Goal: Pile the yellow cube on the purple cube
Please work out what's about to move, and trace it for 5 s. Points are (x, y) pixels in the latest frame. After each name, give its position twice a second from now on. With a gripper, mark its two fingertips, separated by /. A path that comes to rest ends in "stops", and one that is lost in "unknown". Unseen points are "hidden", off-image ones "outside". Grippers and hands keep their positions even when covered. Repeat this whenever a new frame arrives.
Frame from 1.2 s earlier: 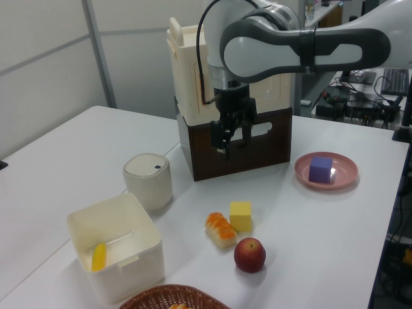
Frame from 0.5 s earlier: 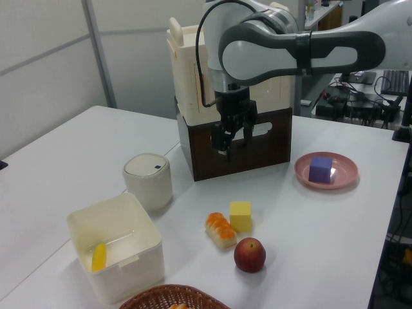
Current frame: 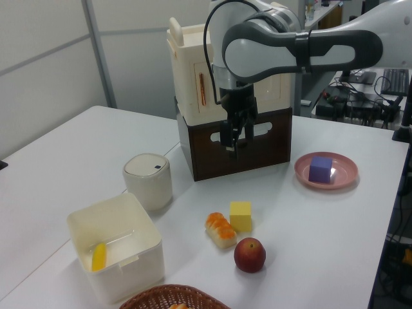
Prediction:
yellow cube: (241, 216) (241, 216) (241, 216) (241, 216) (240, 215) (249, 198) (273, 171) (303, 155) (320, 151) stops
gripper: (249, 139)/(234, 157) (247, 148)/(243, 166) (247, 176)/(246, 196) (245, 199)/(244, 219) (242, 205)/(236, 223) (243, 201)/(238, 212) (271, 164)/(263, 174) (311, 151)/(306, 160) (320, 147)/(317, 156) (320, 148)/(318, 158) (323, 145)/(321, 157)

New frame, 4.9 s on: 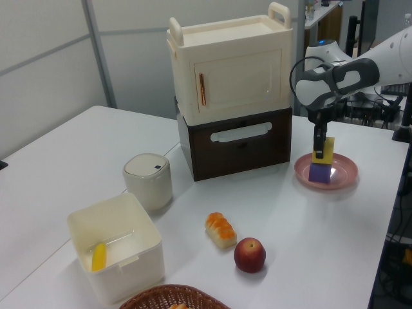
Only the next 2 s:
gripper: (322, 147)/(321, 157) (325, 142)/(322, 157) (323, 121)/(319, 136) (268, 138)/(254, 151) (242, 159)/(221, 175)

